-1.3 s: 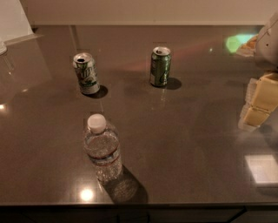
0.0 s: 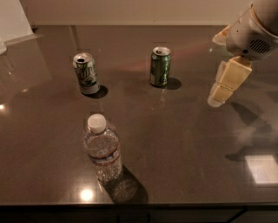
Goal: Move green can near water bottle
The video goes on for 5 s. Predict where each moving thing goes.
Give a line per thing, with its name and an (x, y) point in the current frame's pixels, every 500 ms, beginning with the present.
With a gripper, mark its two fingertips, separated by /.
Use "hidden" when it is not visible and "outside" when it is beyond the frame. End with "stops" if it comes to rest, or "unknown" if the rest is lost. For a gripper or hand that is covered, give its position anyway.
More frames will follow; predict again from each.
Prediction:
green soda can: (160, 67) (161, 67) (161, 67) (161, 67) (160, 67) (160, 67) (160, 67) (159, 68) (163, 66) (167, 72) (170, 81)
robot gripper with yellow fingers: (213, 104)/(214, 40) (198, 90)/(205, 34) (182, 79)/(193, 31) (171, 73)/(183, 32) (163, 71)/(177, 33) (158, 71)/(171, 36) (156, 70)/(166, 42) (154, 69)/(160, 48) (156, 67)/(162, 48) (161, 73)/(166, 51) (165, 84)/(169, 59)

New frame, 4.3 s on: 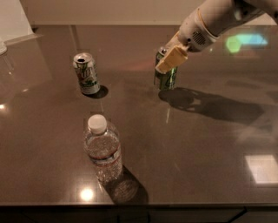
green soda can: (166, 68) (169, 78) (169, 89) (166, 101) (161, 110) (156, 120) (151, 130) (146, 139) (143, 144) (142, 145) (141, 143)
robot gripper with yellow fingers: (160, 70)/(165, 49) (163, 80)/(168, 57) (163, 93)/(167, 67) (161, 105)/(163, 77) (157, 115)/(157, 85) (152, 127)/(149, 96) (146, 139)/(141, 106) (141, 149)/(135, 115) (139, 154)/(133, 120) (137, 155)/(132, 122) (136, 153)/(131, 119)

